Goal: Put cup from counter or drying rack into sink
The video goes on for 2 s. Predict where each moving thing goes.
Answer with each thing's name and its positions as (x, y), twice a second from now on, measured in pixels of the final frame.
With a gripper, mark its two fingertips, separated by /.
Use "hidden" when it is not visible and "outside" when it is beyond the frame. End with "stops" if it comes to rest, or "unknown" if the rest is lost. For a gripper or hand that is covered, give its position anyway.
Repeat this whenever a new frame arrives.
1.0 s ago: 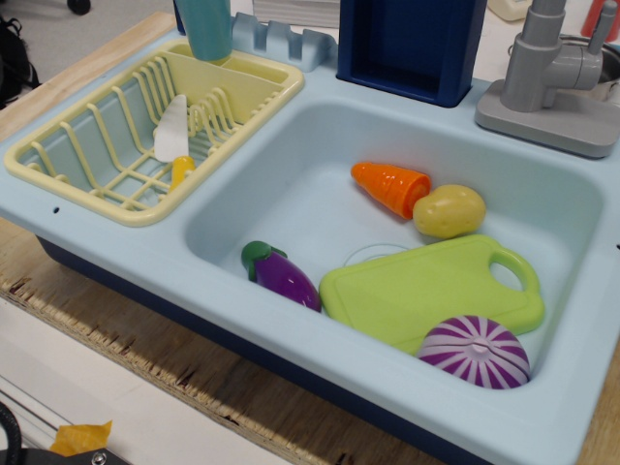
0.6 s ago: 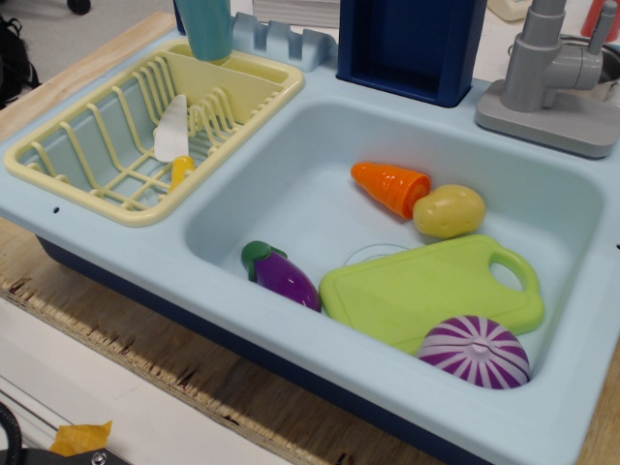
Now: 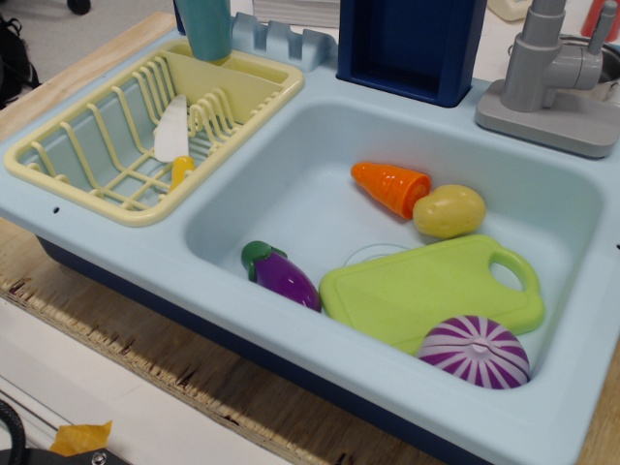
teal cup: (204, 16) (203, 17) (196, 19) (200, 17) (263, 57)
robot gripper: outside outside (224, 28)/(187, 9) (228, 25)/(186, 9) (299, 67)/(230, 53)

